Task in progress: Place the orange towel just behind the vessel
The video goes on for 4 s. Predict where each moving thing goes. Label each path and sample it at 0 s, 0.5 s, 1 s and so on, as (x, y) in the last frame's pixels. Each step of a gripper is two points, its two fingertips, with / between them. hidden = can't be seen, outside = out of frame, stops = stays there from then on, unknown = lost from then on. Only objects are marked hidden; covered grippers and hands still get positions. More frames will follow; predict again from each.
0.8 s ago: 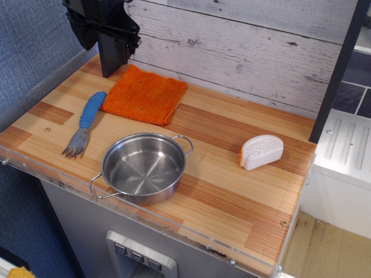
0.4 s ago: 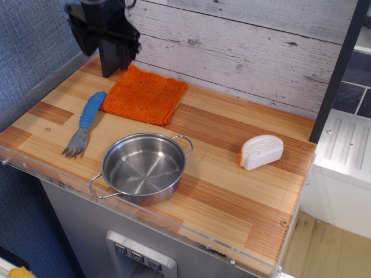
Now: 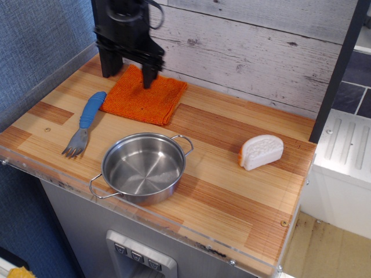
orange towel: (145, 96) (145, 96) (145, 95) (145, 94) (147, 95) (178, 110) (220, 129) (225, 133) (225, 133)
white and orange toy sushi: (261, 152) (261, 152) (261, 152) (261, 152) (261, 152) (262, 152) (265, 154) (270, 156) (270, 156)
black robot gripper: (112, 75)/(147, 88) (121, 85)/(154, 97) (127, 93)/(158, 103) (128, 99)/(160, 107) (129, 100)/(161, 108) (161, 111)/(193, 124) (202, 129)/(234, 147) (206, 125)/(240, 143) (207, 94)/(242, 112)

